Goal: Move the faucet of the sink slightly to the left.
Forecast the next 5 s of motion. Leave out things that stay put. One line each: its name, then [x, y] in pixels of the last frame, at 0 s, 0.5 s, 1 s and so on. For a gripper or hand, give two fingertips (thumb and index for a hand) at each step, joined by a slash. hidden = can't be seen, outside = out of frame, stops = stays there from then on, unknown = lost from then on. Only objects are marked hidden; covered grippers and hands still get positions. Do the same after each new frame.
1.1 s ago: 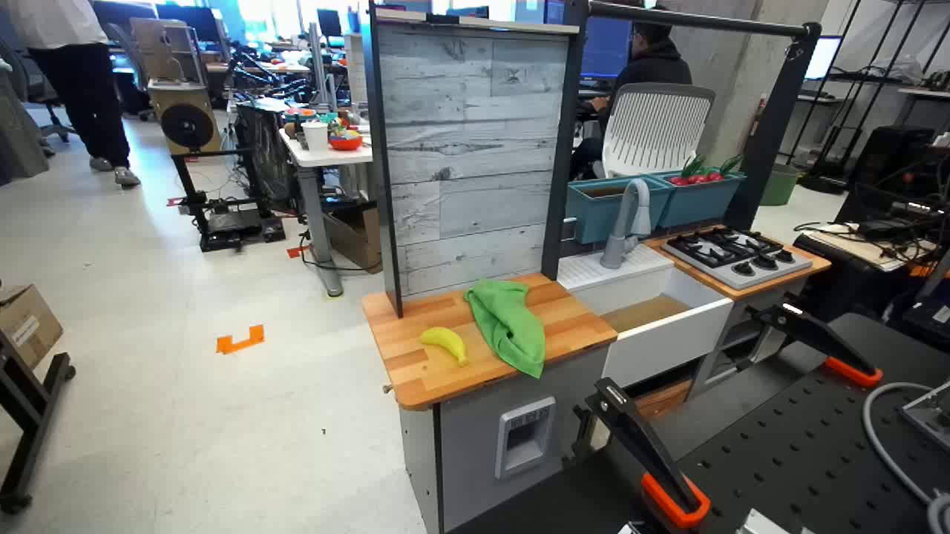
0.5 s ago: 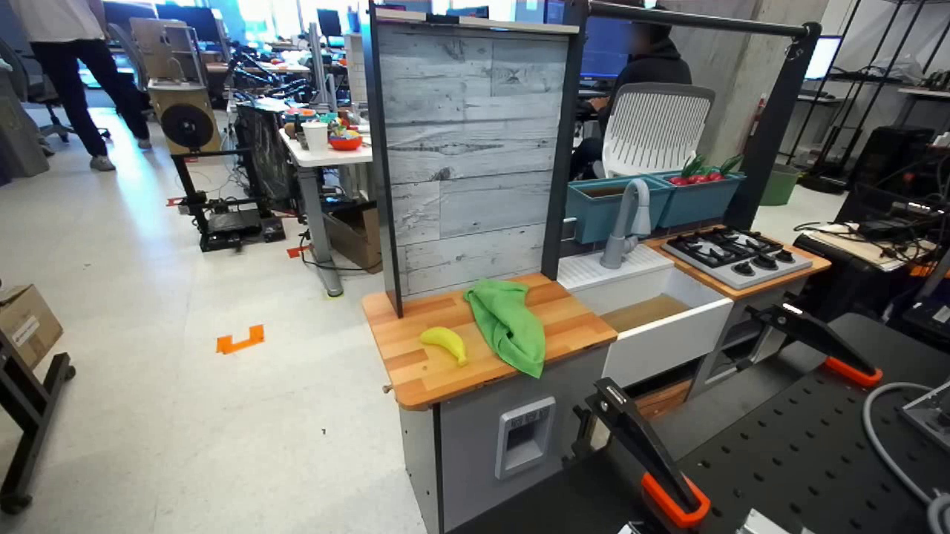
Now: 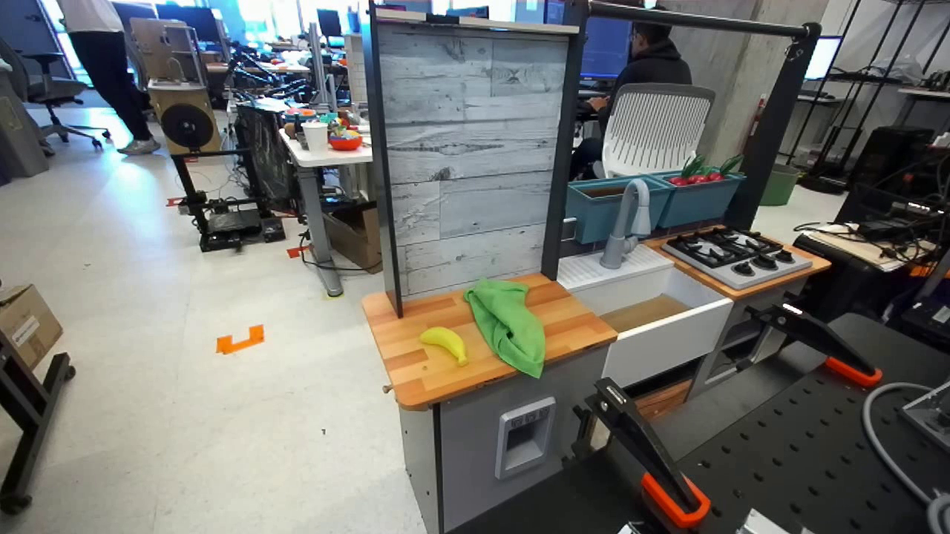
human hand: outside outside outside outside outside outside outside outside [109, 54]/[119, 66] [78, 32]/[95, 57] [106, 33]/[122, 49]
gripper: outside outside [694, 9]/outside [698, 79]/[635, 68] [697, 135]/[643, 131] [687, 175]/[639, 173] [669, 201]/[630, 201] [648, 209]/[634, 209] [645, 210]/[634, 210] [639, 211]/[627, 210] [625, 210]/[613, 208]

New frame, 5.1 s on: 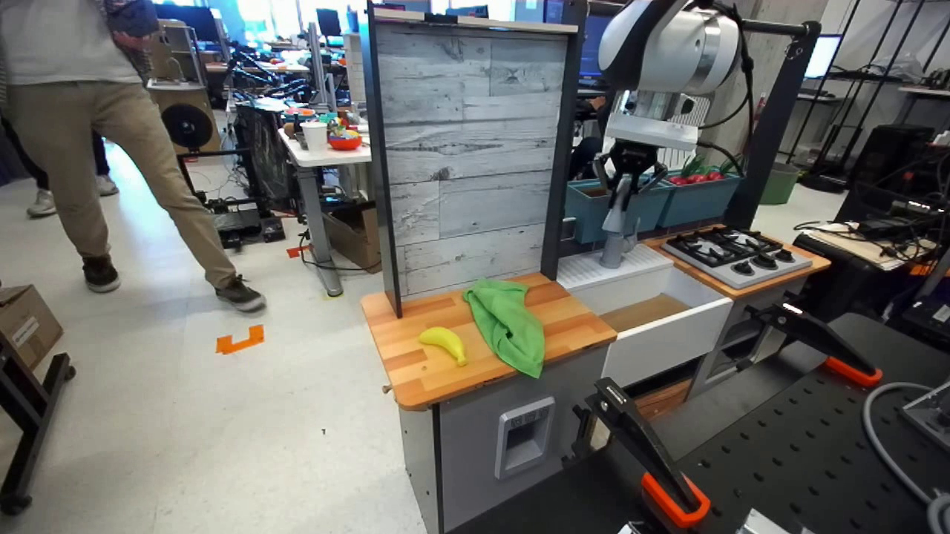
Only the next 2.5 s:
human hand: [116, 36]/[131, 47] [192, 44]/[208, 57] [113, 59]/[163, 110] [52, 164]/[121, 216] [18, 332]/[72, 336] outside
gripper: [623, 209]/[611, 207] [609, 205]/[598, 202] [604, 204]/[579, 196] [608, 198]/[568, 185] [609, 199]/[569, 185] [617, 191]/[576, 178]

